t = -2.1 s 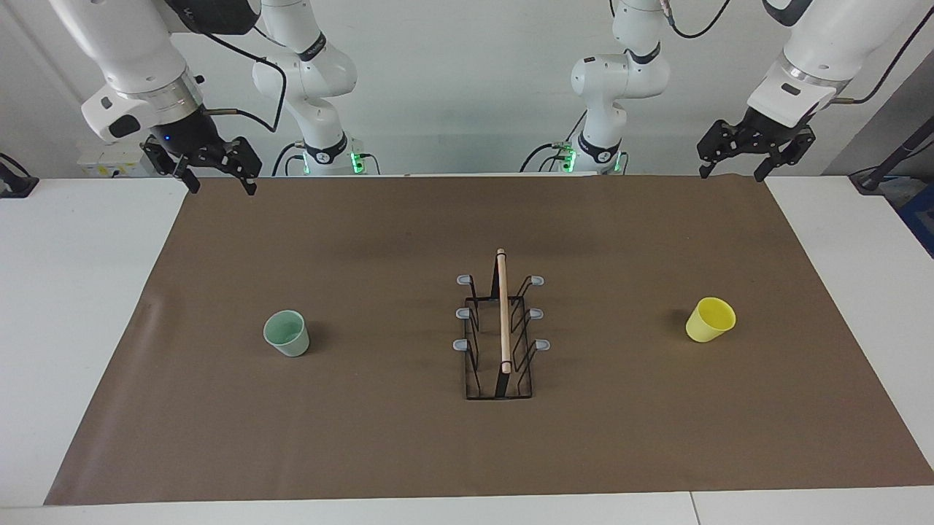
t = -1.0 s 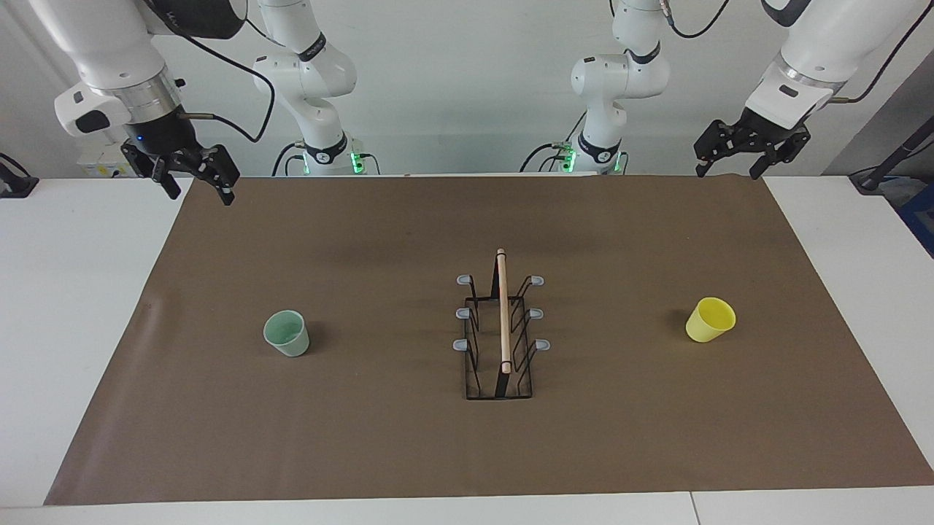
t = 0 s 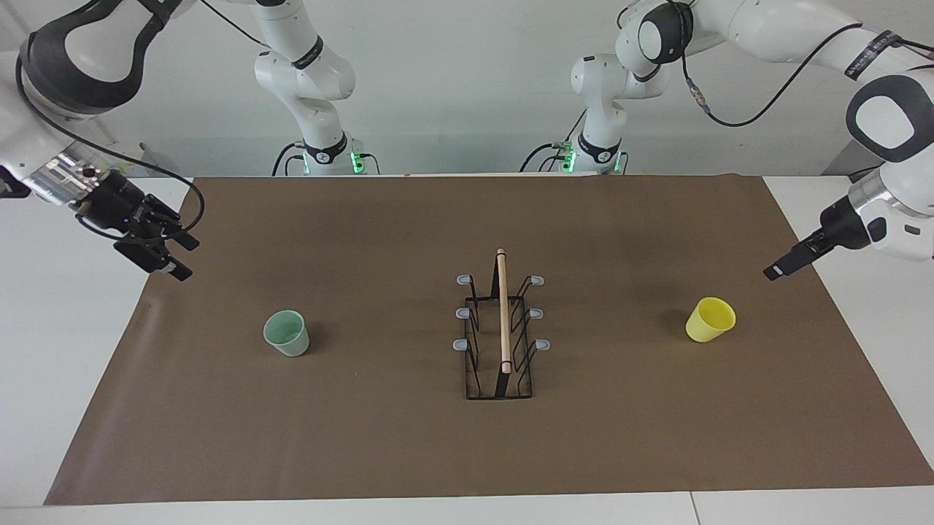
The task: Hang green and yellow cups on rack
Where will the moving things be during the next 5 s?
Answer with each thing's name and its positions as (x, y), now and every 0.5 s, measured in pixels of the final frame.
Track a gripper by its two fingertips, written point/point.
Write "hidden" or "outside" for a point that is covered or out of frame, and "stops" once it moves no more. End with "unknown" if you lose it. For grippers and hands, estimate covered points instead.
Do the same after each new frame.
green cup: (286, 332) (286, 332) (286, 332) (286, 332) (286, 332) (286, 332) (287, 335) (288, 337) (292, 338) (296, 324) (314, 289)
robot's left gripper: (771, 279)/(794, 258) (793, 315)/(785, 284) (781, 314)/(754, 282) (757, 321)/(725, 291) (743, 321)/(710, 293) (733, 319)/(698, 295) (732, 323)/(694, 301) (718, 335)/(679, 315) (722, 337)/(681, 320) (729, 345)/(687, 330) (727, 346)/(688, 332)
robot's right gripper: (197, 251)/(187, 279) (205, 268)/(181, 301) (209, 278)/(178, 312) (226, 288)/(200, 324) (261, 302)/(241, 338) (276, 314)/(255, 348) (290, 320)/(271, 353) (296, 326)/(279, 354) (297, 332)/(285, 356) (296, 317)/(290, 330) (301, 294)/(308, 286)

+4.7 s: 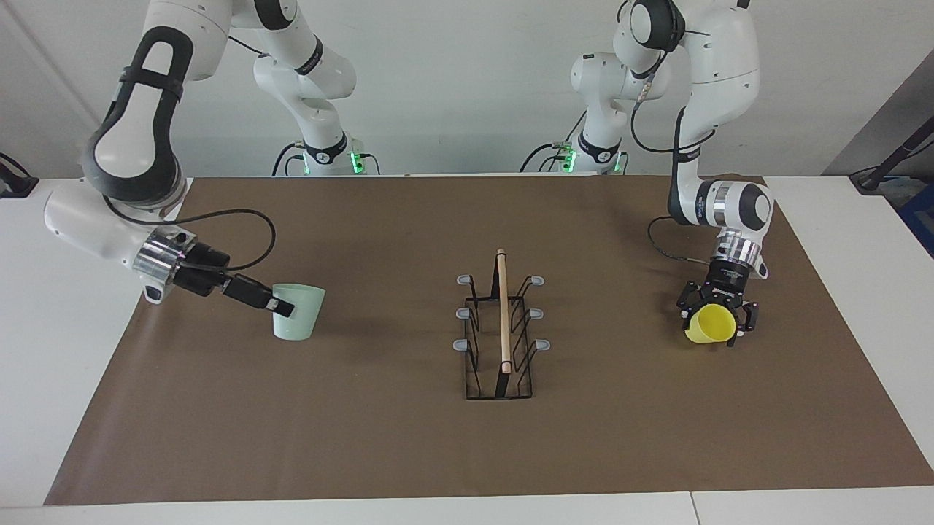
green cup: (298, 311) (327, 272) (337, 266) (405, 257) (424, 251) (444, 255) (452, 259) (460, 258) (464, 262) (465, 264) (457, 271)
yellow cup: (711, 324) (714, 323) (723, 314) (734, 288) (734, 274) (727, 256) (724, 247) (724, 240) stops
robot's left gripper: (730, 346)/(688, 331) (723, 346)/(692, 335) (739, 334)/(706, 323) (745, 310)/(709, 297) (741, 294)/(708, 280) (733, 281)/(705, 264) (734, 273)/(711, 256) (731, 267)/(711, 249) (737, 264)/(718, 245) stops
robot's right gripper: (292, 308)/(292, 313) (315, 279)/(326, 262) (328, 284)/(345, 254) (400, 272)/(421, 240) (416, 261)/(438, 233) (432, 264)/(453, 238) (440, 270)/(461, 245) (450, 267)/(470, 242) (451, 270)/(471, 245) (453, 273)/(472, 248) (443, 280)/(464, 255)

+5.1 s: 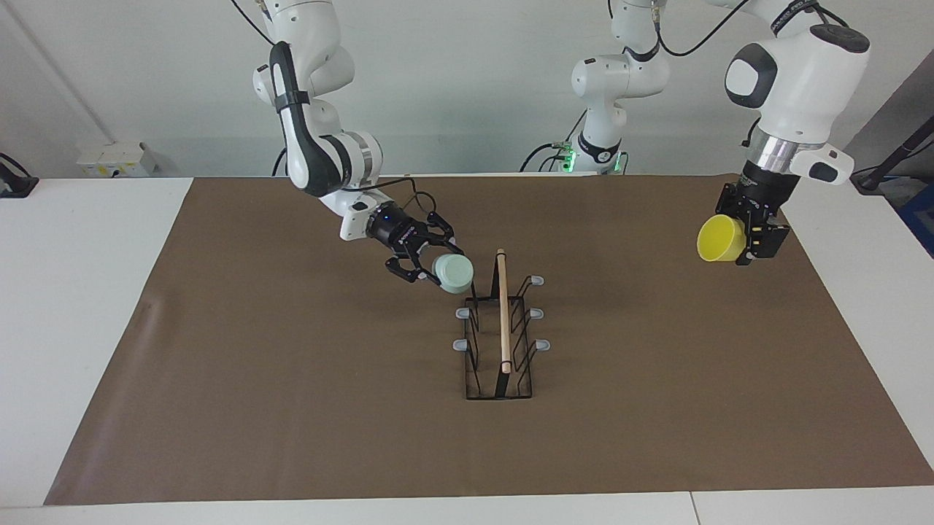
green cup: (454, 273) (458, 271) (461, 274) (463, 289) stops
yellow cup: (722, 239) (714, 245) (715, 245) (715, 245) (714, 247) (673, 252) (619, 252) (589, 267) (567, 280) (549, 277) (540, 272)
robot's left gripper: (741, 264)/(722, 243) (733, 269)/(718, 247) (736, 269)/(722, 247) (736, 269)/(723, 247) (722, 272)/(712, 249) (679, 275)/(677, 252) (628, 275)/(631, 253) (596, 285)/(602, 265) (572, 301)/(579, 283) (553, 297)/(563, 280) (544, 291)/(556, 273)
robot's right gripper: (441, 282)/(462, 257) (445, 280)/(466, 255) (449, 284)/(468, 259) (448, 288)/(471, 259) (429, 289)/(460, 257) (372, 299)/(409, 272) (329, 311)/(371, 288) (287, 320)/(328, 292) (263, 322)/(306, 294) (240, 305)/(287, 281) (203, 257)/(255, 251)

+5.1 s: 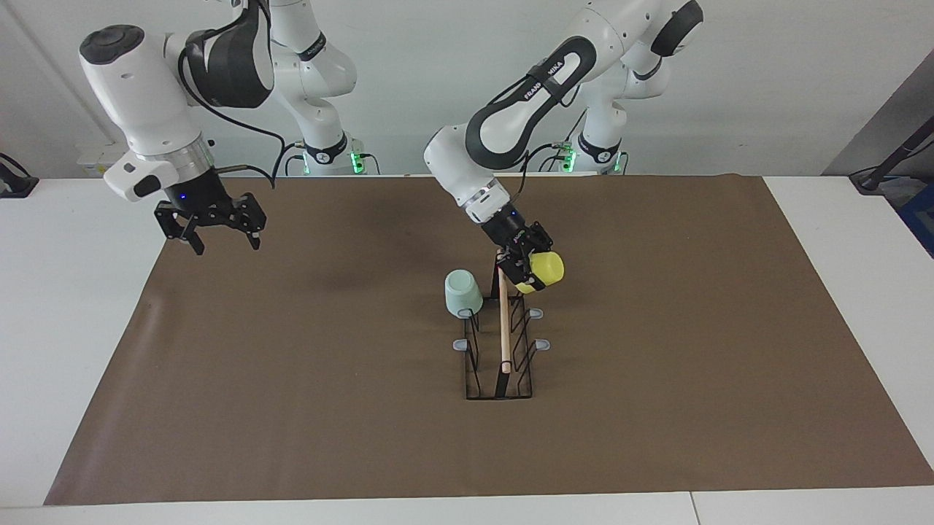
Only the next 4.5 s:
yellow cup: (540, 271) (531, 291) stops
robot's left gripper: (545, 290)/(557, 272) (533, 285)/(550, 261) (544, 274)/(561, 246) (590, 267)/(609, 234) (628, 256)/(656, 225) (654, 244)/(693, 226) (683, 233)/(728, 228) (710, 200)/(762, 199) (706, 183)/(759, 183) (701, 181)/(754, 181)
robot's right gripper: (202, 247)/(253, 243) (188, 183)/(240, 187) (189, 175)/(241, 179) stops

